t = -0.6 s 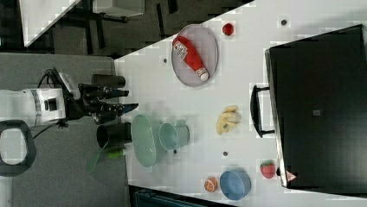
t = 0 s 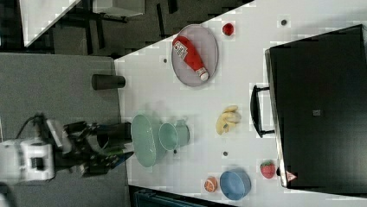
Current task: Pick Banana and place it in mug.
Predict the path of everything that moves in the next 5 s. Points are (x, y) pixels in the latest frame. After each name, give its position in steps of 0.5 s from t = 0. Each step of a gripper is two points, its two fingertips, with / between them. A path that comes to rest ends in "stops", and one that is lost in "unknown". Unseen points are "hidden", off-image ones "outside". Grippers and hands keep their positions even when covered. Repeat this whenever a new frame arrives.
yellow peeled toy banana: (228, 120) (228, 120) (228, 120) (228, 120) (208, 117) (186, 115) (163, 114) (133, 124) (146, 128) (159, 132) (171, 135)
black robot gripper: (124, 139)/(134, 153) (170, 124)/(184, 141) (203, 118)/(216, 133) (222, 119)/(233, 129) (202, 119)/(210, 128) (180, 119)/(186, 126) (157, 120)/(161, 125) (128, 132)/(133, 137) (138, 132)/(145, 140) (148, 132)/(156, 143) (157, 132)/(167, 146)

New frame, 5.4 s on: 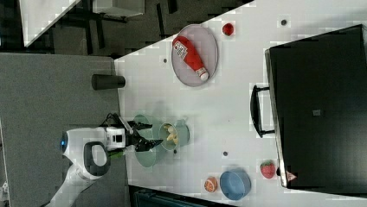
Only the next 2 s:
black robot gripper: (153, 126)/(163, 141) (135, 121)/(146, 143) (117, 117)/(130, 146) (134, 121)/(147, 150) (149, 125)/(161, 152)

